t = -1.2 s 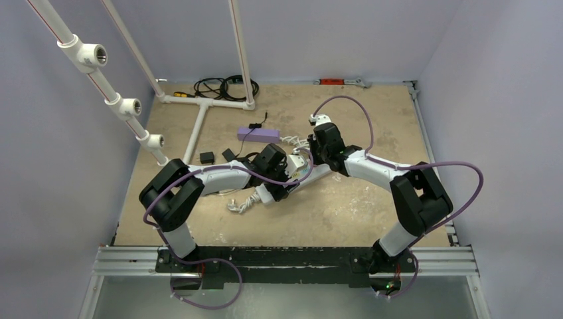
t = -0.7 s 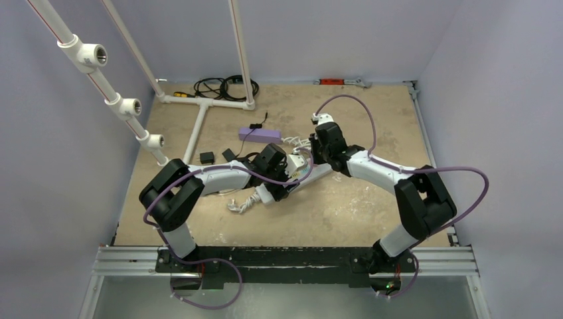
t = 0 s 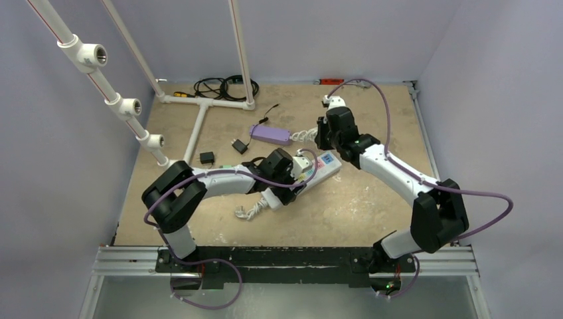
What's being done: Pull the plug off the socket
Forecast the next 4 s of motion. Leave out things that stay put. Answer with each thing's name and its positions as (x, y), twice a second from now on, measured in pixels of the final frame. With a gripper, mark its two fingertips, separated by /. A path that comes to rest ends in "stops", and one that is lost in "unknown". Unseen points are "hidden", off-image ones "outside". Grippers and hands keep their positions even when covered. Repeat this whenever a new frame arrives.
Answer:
purple power strip: (270, 135) (285, 123) (289, 122) (281, 126) (266, 125) (258, 123) stops
white power strip with coloured sockets: (302, 179) (338, 178) (348, 181) stops
robot's left gripper: (284, 185)/(295, 200) (320, 185)/(334, 198) (327, 182)/(344, 198) (290, 161)/(311, 178) (240, 129)/(266, 137) (226, 130)/(252, 135) (227, 131)/(253, 136) (236, 131)/(261, 138) (225, 124)/(252, 134)
robot's right gripper: (318, 138)/(321, 138) (325, 110)/(328, 110) (325, 106)/(328, 106) (317, 131)/(320, 131) (268, 166)/(271, 165) (254, 169)/(269, 165) (287, 152)/(309, 150) (339, 127)/(365, 132) (361, 124)/(388, 127)

